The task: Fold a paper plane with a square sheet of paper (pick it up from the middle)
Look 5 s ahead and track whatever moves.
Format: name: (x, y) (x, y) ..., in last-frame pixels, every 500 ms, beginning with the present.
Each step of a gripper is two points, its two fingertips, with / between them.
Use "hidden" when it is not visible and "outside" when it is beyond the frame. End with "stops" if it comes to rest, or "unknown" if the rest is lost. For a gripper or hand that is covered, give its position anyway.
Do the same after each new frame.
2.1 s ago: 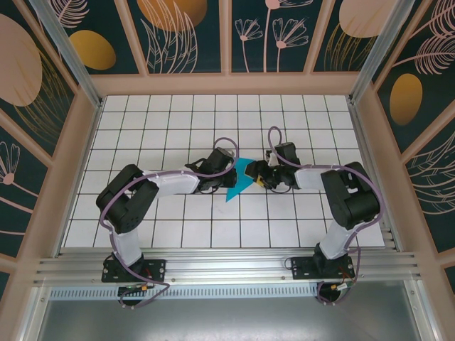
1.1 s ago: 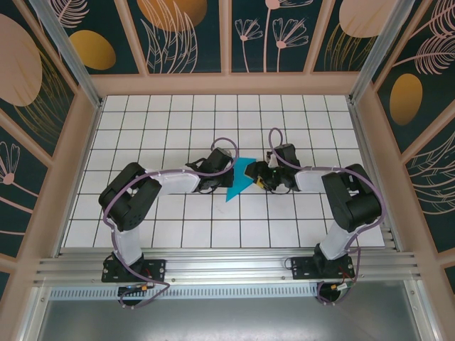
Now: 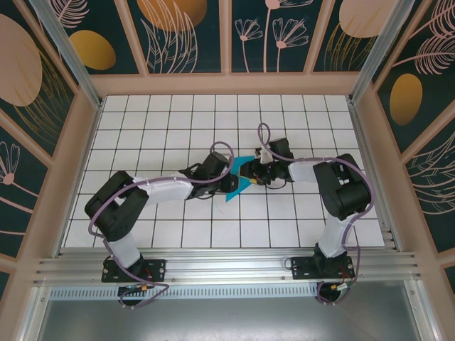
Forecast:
robot's left gripper: (229, 182)/(236, 183) (229, 183)/(230, 183) (227, 183)/(229, 183) (229, 185)/(238, 186) (225, 189)/(235, 191) (224, 187)/(235, 189) (223, 186)/(233, 188) stops
robot's right gripper: (239, 174)/(245, 178) (238, 175)/(245, 178) (239, 177)/(243, 178) (240, 176)/(242, 177) (238, 175)/(239, 175) stops

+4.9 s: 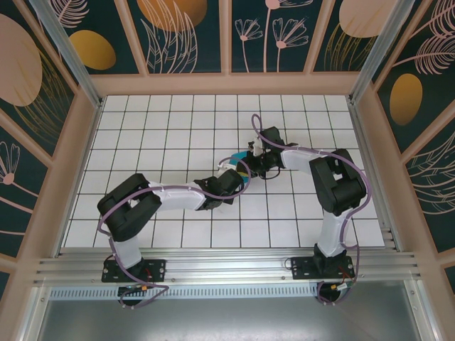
robot's left gripper: (220, 186)/(229, 188) (222, 186)/(228, 187) (223, 186)/(225, 186) (225, 188)/(225, 188) (228, 186)/(229, 186) stops
robot's right gripper: (236, 171)/(237, 172) (236, 172)/(237, 173) (235, 171)/(237, 172) (239, 161)/(247, 165) (241, 163)/(246, 166) (233, 170)/(236, 172) stops

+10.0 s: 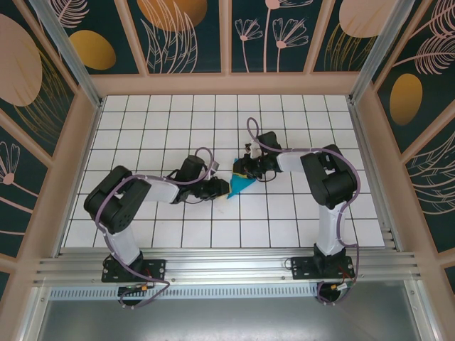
robot's left gripper: (227, 192)/(231, 190) (234, 181)/(235, 181) (235, 187)/(236, 187) (233, 192)/(233, 192) (231, 192)/(232, 192) (235, 187)/(236, 187) (237, 193)/(238, 193) (233, 197)/(234, 197) (230, 200)/(231, 199) (227, 194)/(228, 194) (238, 184)/(239, 184)

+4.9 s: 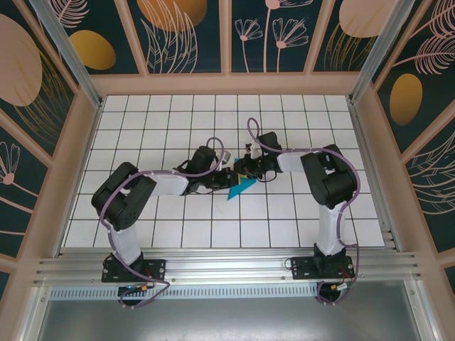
robot's left gripper: (239, 182)/(240, 181) (235, 189)/(235, 189) (234, 189)/(235, 189) (234, 189)/(235, 189) (234, 190)/(234, 190) (234, 190)/(234, 190) (234, 190)/(234, 190) (234, 190)/(234, 190) (234, 190)/(234, 190) (233, 190)/(233, 190) (227, 196)/(227, 196)
robot's right gripper: (233, 172)/(236, 174) (233, 172)/(236, 174) (238, 167)/(239, 167) (236, 175)/(236, 175) (235, 178)/(235, 178) (236, 172)/(237, 173) (242, 163)/(242, 164) (255, 147)/(256, 147) (241, 158)/(242, 158) (238, 173)/(239, 173) (238, 173)/(239, 173)

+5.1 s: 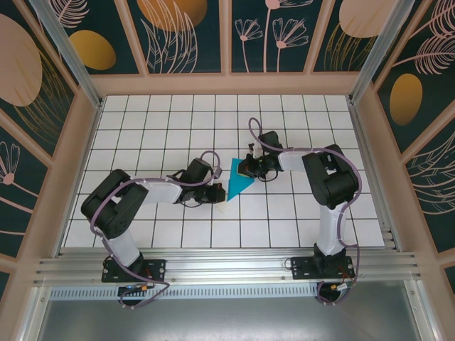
robot's left gripper: (224, 197)/(225, 197) (237, 188)/(237, 188) (232, 198)/(232, 197) (230, 200)/(230, 200) (238, 179)/(238, 179) (233, 189)/(233, 189) (227, 197)/(228, 197) (230, 178)/(231, 178) (233, 172)/(235, 171) (229, 176)/(233, 175) (228, 176)/(233, 176)
robot's right gripper: (238, 173)/(239, 173) (238, 173)/(239, 173) (238, 173)/(239, 173) (238, 173)/(239, 173) (238, 173)/(238, 173) (238, 173)/(238, 173) (238, 173)/(238, 173) (236, 170)/(239, 171) (251, 166)/(257, 169) (251, 174)/(258, 178) (249, 175)/(254, 179)

